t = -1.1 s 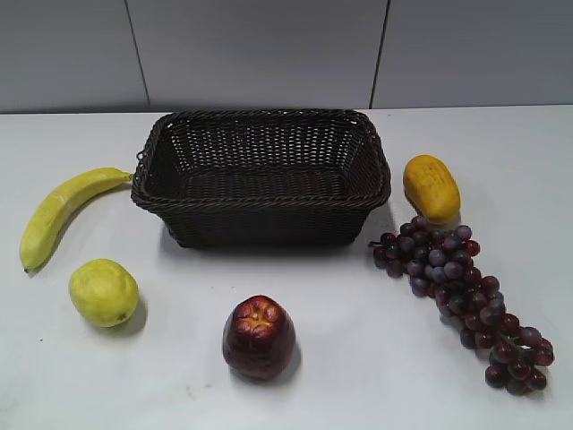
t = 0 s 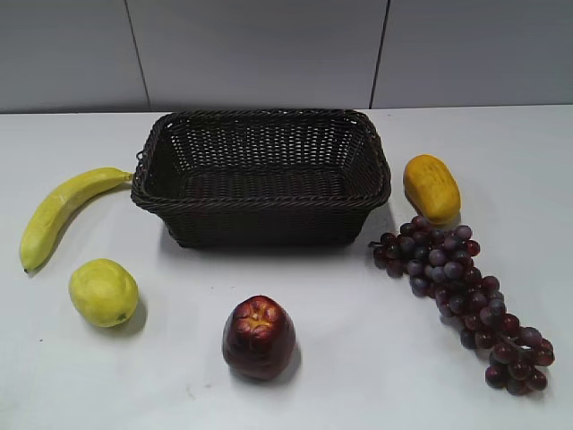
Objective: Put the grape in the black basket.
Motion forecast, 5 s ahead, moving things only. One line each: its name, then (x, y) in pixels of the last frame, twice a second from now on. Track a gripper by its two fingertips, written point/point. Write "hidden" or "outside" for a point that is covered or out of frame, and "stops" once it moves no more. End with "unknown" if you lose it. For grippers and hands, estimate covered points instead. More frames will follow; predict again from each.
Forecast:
bunch of purple grapes: (465, 298) (465, 298) (465, 298) (465, 298) (472, 294) (491, 235) (491, 127) (457, 58) (330, 56) (308, 145) (293, 173)
robot's right gripper: outside outside (487, 253)/(543, 241) (429, 262)/(477, 254) (431, 277)/(453, 275) (449, 216)/(471, 212) (505, 113)/(531, 109) outside (304, 36)/(324, 30) (286, 134)/(314, 123) (342, 44)/(386, 33)

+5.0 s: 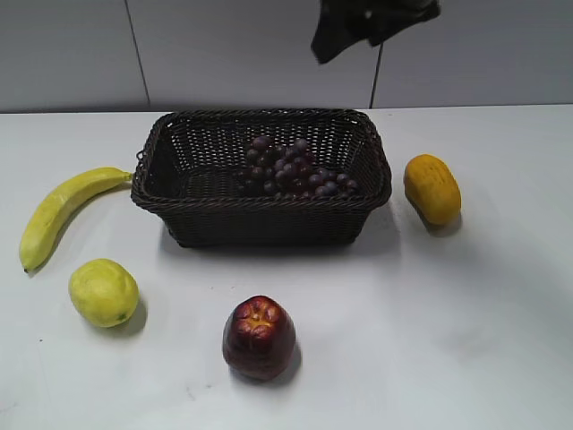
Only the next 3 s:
robot's right gripper: (328, 57)/(371, 44) (541, 19)/outside outside outside outside outside outside

